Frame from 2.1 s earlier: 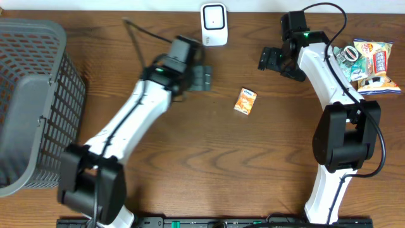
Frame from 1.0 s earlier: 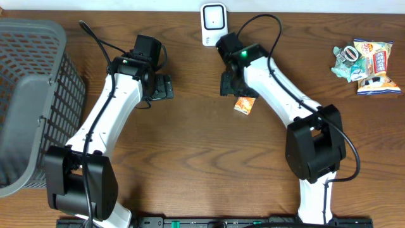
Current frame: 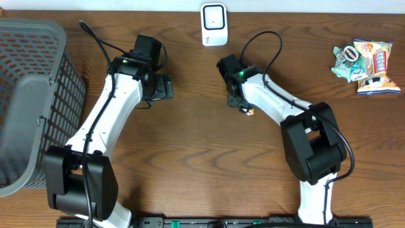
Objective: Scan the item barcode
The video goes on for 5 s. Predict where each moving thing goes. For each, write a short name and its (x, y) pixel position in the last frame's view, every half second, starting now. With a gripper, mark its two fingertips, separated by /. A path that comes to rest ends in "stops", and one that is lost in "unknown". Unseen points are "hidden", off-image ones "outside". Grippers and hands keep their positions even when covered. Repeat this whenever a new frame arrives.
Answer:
small orange tissue packet: (246, 103) (235, 91) (236, 94) (246, 99) (248, 99) (248, 99) (246, 97) (235, 83) (231, 70) (229, 59) (227, 48)
robot's right gripper: (247, 102)/(247, 102) (230, 79)/(230, 79) (239, 99)/(241, 100) (256, 90)/(271, 98) (246, 91)/(265, 94) (246, 94)/(256, 94) (249, 99)/(250, 99) (234, 77)/(234, 77) (232, 69)/(232, 69) (231, 67)/(231, 67) (226, 57)/(226, 57)

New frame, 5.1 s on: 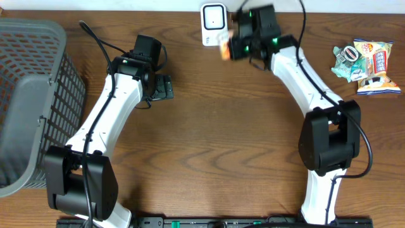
small orange tissue packet: (227, 46) hidden (217, 13) (216, 13) (377, 61) (377, 61) (377, 61) hidden (377, 61) stops
robot's right gripper: (231, 39)/(231, 39) outside (219, 14)/(219, 14) outside (358, 41)/(379, 38) (338, 51)/(371, 52) (317, 43)/(346, 44) (300, 65)/(330, 61) (304, 87)/(338, 84) (299, 109)/(331, 110) (301, 111)/(334, 112)

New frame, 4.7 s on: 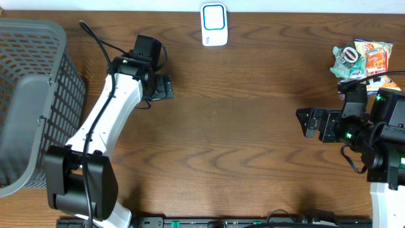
robot's right gripper: (298, 111)/(331, 111) (301, 113)/(335, 115) (298, 103)/(330, 105) (279, 111)/(311, 105) (287, 118)/(321, 115) (288, 125)/(321, 124) (287, 130)/(320, 128) stops

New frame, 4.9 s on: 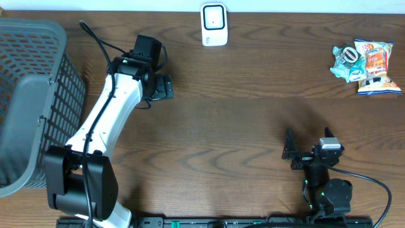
robot's left gripper: (133, 96)/(164, 92) (133, 96)/(164, 92) (133, 96)/(164, 92) (133, 96)/(164, 92) (131, 96)/(162, 92) (124, 105)/(156, 104) (110, 112)/(143, 111) (97, 130)/(132, 128) (98, 137)/(134, 136) (97, 129)/(133, 127) (96, 126)/(132, 125)

